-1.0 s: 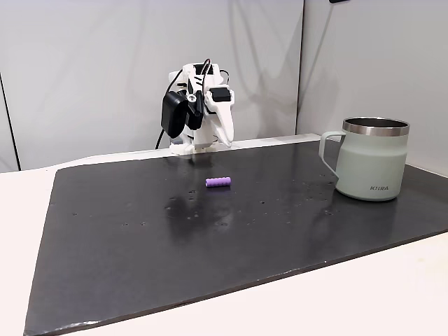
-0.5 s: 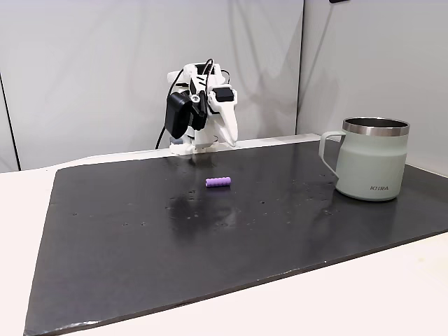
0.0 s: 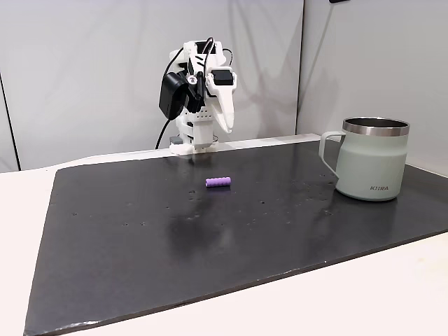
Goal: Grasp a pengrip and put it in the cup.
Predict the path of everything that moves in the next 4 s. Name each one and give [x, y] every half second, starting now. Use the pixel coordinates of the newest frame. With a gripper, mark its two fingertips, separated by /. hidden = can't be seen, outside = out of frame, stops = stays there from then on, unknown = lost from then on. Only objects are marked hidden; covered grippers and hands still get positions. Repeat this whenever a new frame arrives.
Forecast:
purple pen grip: [218, 182] [218, 182] [218, 182] [219, 176] [239, 154] [301, 117] [351, 98] [365, 105] hidden
white robot gripper: [231, 129]/[230, 133] [226, 160]/[219, 160] [214, 184]/[212, 179] [215, 182]/[213, 178] [235, 158]/[232, 155] [301, 119]/[293, 119] [354, 98]/[343, 101] [376, 102]/[360, 110] [386, 98]/[363, 111]

